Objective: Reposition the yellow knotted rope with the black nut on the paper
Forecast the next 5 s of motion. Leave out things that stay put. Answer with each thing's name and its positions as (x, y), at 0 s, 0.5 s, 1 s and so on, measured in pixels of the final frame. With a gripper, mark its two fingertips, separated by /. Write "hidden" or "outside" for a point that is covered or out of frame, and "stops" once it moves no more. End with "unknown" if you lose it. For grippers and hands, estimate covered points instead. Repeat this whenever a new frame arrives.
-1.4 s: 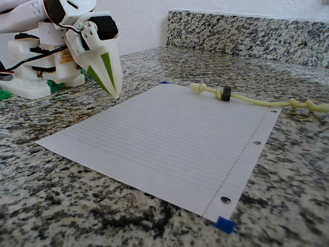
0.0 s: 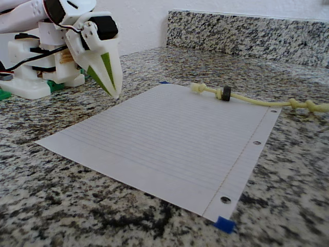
yellow knotted rope with black nut: (259, 100) (259, 100) (259, 100) (259, 100) (259, 100) (259, 100) (259, 100) (259, 100) (259, 100) (259, 100) (252, 84)
white gripper with green fingers: (115, 98)/(118, 97) (116, 93)/(119, 92) (118, 88)/(121, 87) (123, 68)/(127, 66) (143, 45)/(147, 42) (177, 47)/(179, 44) (202, 53)/(205, 49) (200, 73)/(203, 65) (198, 90)/(201, 80) (199, 95)/(204, 88) outside

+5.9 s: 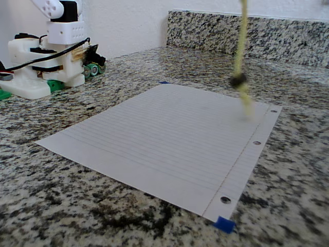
yellow knotted rope with black nut: (240, 57) (156, 67) (73, 78) (63, 93) (103, 108) (140, 108) (149, 105) (156, 106) (157, 115) (158, 120) (158, 120)
white gripper with green fingers: outside outside outside outside (141, 40)/(152, 33) (161, 56)/(169, 48) (166, 56)/(173, 48) (165, 56)/(176, 46) (155, 57)/(175, 43) (144, 71)/(172, 57) (130, 102)/(166, 97)

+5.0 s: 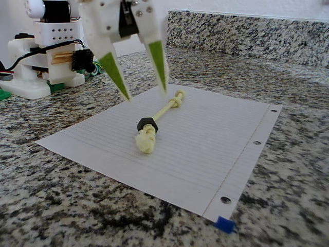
yellow knotted rope with black nut: (158, 120) (158, 120) (158, 120) (158, 120) (156, 120) (147, 109) (128, 80) (108, 52) (116, 59) (130, 76) (142, 91)
white gripper with green fingers: (130, 102)/(166, 97) (132, 121)/(165, 115) (133, 139)/(163, 134) (134, 147)/(160, 143) (134, 149)/(156, 145) (134, 149)/(154, 147) outside outside outside outside (169, 18)/(166, 15)

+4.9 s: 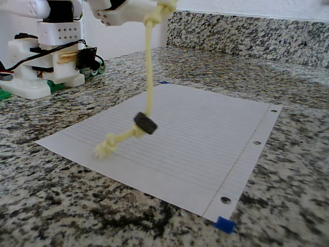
yellow knotted rope with black nut: (142, 89) (144, 99) (145, 101) (146, 102) (145, 108) (143, 114) stops
white gripper with green fingers: (169, 11)/(166, 7) (172, 46)/(168, 45) (172, 58)/(168, 56) (172, 64)/(169, 60) (171, 56)/(170, 51) (170, 48)/(172, 43) (159, 56)/(162, 51) (142, 75)/(145, 71) (124, 93)/(128, 92) (123, 94)/(127, 92) (122, 95)/(126, 93)

